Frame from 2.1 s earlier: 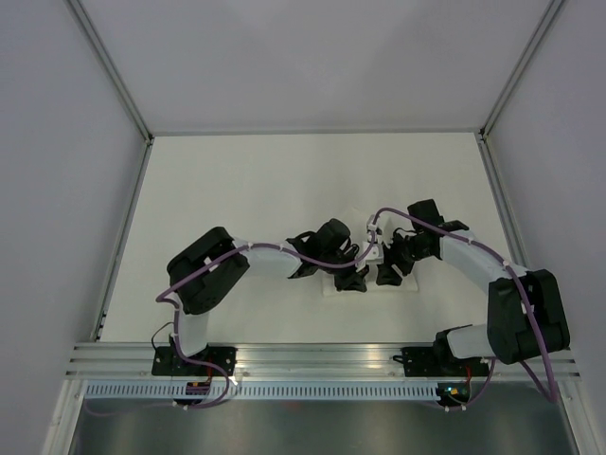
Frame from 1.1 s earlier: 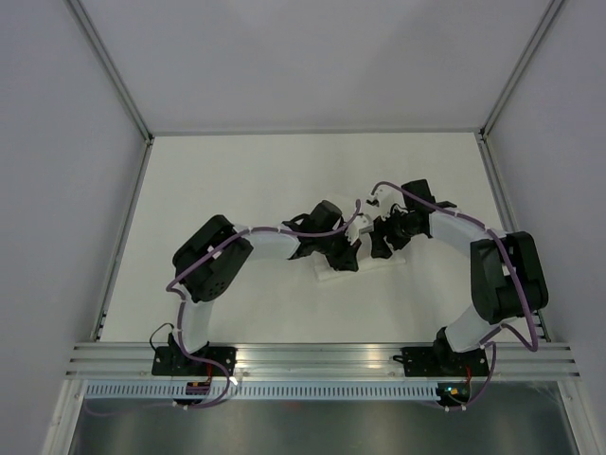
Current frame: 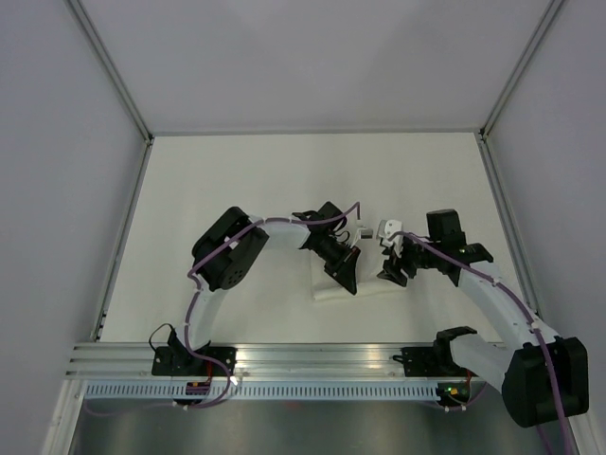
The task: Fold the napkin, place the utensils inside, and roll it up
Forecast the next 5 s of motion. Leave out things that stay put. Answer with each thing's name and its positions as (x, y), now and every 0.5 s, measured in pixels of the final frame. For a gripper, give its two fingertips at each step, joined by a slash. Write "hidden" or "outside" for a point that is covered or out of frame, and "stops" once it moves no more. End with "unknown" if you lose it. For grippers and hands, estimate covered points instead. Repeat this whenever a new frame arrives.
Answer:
robot's left gripper: (353, 292)/(354, 293) (350, 294)/(351, 294) (349, 295)/(350, 295) (348, 295)/(349, 295) (337, 278)/(343, 280) (308, 255)/(317, 259) (328, 251)/(339, 264) (349, 277)/(355, 296) (354, 284)/(356, 292) (357, 289)/(358, 293) (359, 288)/(360, 292)
robot's right gripper: (376, 275)/(381, 254) (364, 300)/(364, 277) (356, 300)/(355, 283) (354, 294)/(354, 285) (355, 295)/(354, 287) (358, 294)/(357, 287) (359, 290)/(359, 286) (359, 289)/(359, 286) (359, 289)/(359, 287) (362, 292)/(361, 280) (370, 276)/(375, 258)

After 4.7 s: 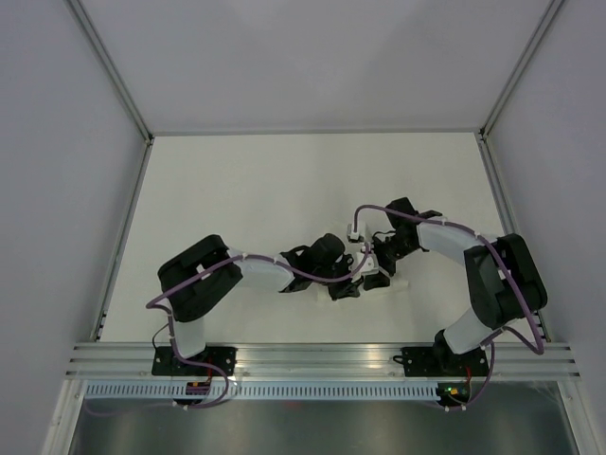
white cloth napkin: (360, 272) (364, 273) (368, 273) (367, 272) (369, 274) (366, 275) (359, 277) (353, 279) (349, 279) (347, 273) (347, 270)
robot's left gripper: (358, 290)/(358, 294) (359, 285)/(359, 288) (366, 282)/(367, 285) (361, 286)/(362, 289) (364, 286)/(365, 289) (360, 283)/(361, 285) (353, 283)/(354, 284) (347, 290)/(348, 291) (341, 284)/(344, 286) (313, 247)/(322, 252) (303, 243)/(314, 250)
robot's right gripper: (364, 287)/(365, 270) (373, 271)/(381, 252) (381, 265)/(391, 247) (386, 231)/(401, 216) (390, 224)/(403, 207) (389, 253)/(397, 234) (372, 299)/(372, 276) (361, 295)/(360, 278) (357, 287)/(356, 283) (356, 284)/(356, 281) (355, 282)/(355, 279)

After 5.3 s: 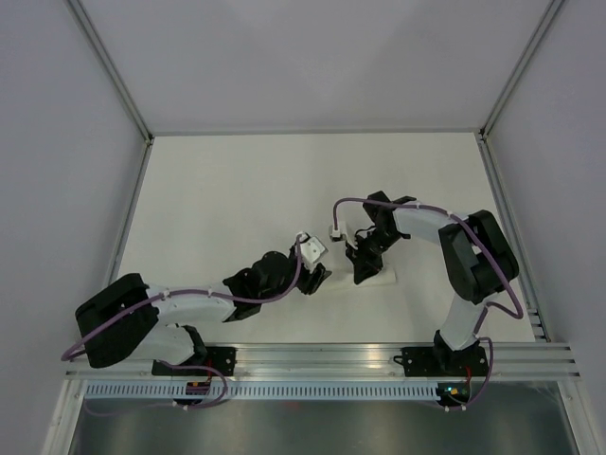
white cloth napkin: (347, 268) (347, 266) (348, 266) (348, 266) (354, 264) (359, 262) (362, 261) (362, 263) (358, 266) (353, 270) (351, 267)
robot's left gripper: (320, 258)/(331, 270) (340, 277)/(346, 294) (344, 276)/(349, 287) (348, 281)/(349, 283) (355, 278)/(355, 280) (358, 277)/(359, 279) (360, 273)/(361, 275) (359, 272)/(360, 274) (356, 276)/(357, 277) (352, 281)/(354, 282) (339, 268)/(345, 272)
robot's right gripper: (355, 281)/(355, 279) (355, 281)/(354, 279) (355, 281)/(354, 279) (354, 283)/(355, 276) (360, 276)/(364, 263) (370, 246)/(378, 234) (403, 213)/(415, 203) (390, 259)/(398, 238) (369, 294)/(371, 268) (363, 282)/(364, 278) (362, 276)/(362, 273)

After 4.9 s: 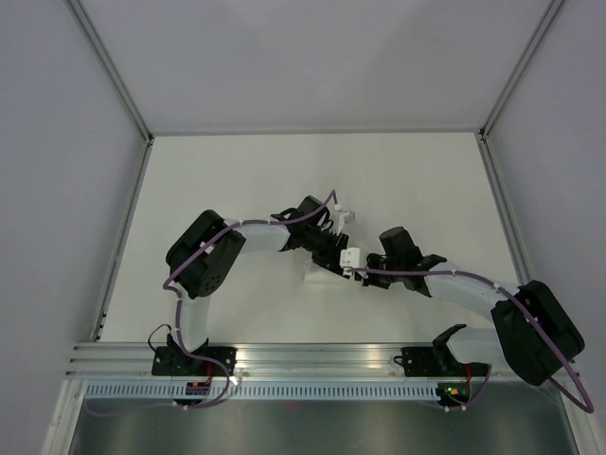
robot's left gripper: (343, 272)/(348, 275) (319, 249)/(327, 255) (332, 259)/(342, 277) (345, 255)/(349, 275) (350, 267)/(351, 272) (355, 269)/(356, 274) (356, 272)/(357, 276) (356, 286)/(357, 288) (355, 289)/(355, 291) (349, 278)/(352, 284) (323, 242)/(330, 250)
robot's right gripper: (361, 278)/(361, 275) (361, 273)/(361, 271) (357, 271)/(357, 269) (357, 271)/(357, 269) (359, 271)/(359, 268) (369, 260)/(373, 246) (382, 247)/(390, 228) (366, 291)/(368, 267) (362, 288)/(362, 280) stops

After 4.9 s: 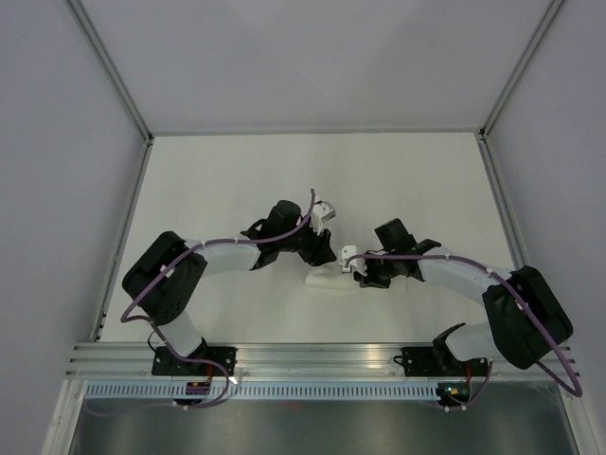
robot's left gripper: (330, 250)/(336, 258) (317, 254)/(328, 268) (349, 265)/(355, 286) (351, 274)/(352, 281) (353, 278)/(353, 281) (353, 280)/(354, 283) (356, 280)/(356, 281) (355, 283)/(355, 284) (353, 282)/(355, 286) (336, 245)/(344, 255) (302, 222)/(316, 231)
robot's right gripper: (361, 284)/(360, 281) (362, 282)/(361, 279) (362, 282)/(361, 280) (361, 282)/(361, 280) (362, 286)/(363, 273) (368, 252)/(375, 234) (381, 275)/(388, 253) (368, 290)/(372, 265) (367, 283)/(368, 278) (367, 282)/(367, 278) (358, 275)/(359, 271)

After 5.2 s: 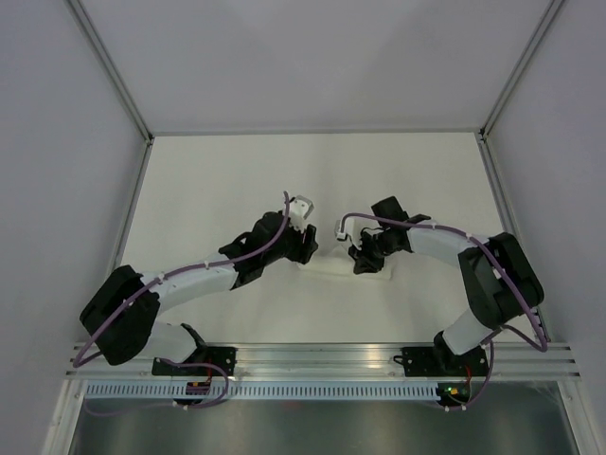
white cloth napkin: (346, 268) (347, 265) (349, 266) (352, 265) (357, 262) (367, 254) (362, 245) (360, 242) (354, 235) (349, 228) (348, 228)
robot's left gripper: (301, 236)/(317, 245) (327, 253)/(338, 276) (347, 254)/(350, 272) (354, 264)/(354, 269) (356, 260)/(357, 263) (365, 250)/(368, 253) (360, 244)/(364, 245) (360, 242)/(364, 242) (352, 233)/(357, 233) (346, 230)/(355, 230) (342, 231)/(354, 231)
robot's right gripper: (355, 271)/(356, 267) (356, 269)/(357, 267) (359, 273)/(359, 271) (361, 276)/(364, 268) (378, 227)/(389, 218) (390, 218)/(404, 210) (395, 230)/(407, 223) (375, 241)/(385, 235) (362, 225)/(372, 220) (351, 215)/(361, 210) (350, 214)/(361, 208)

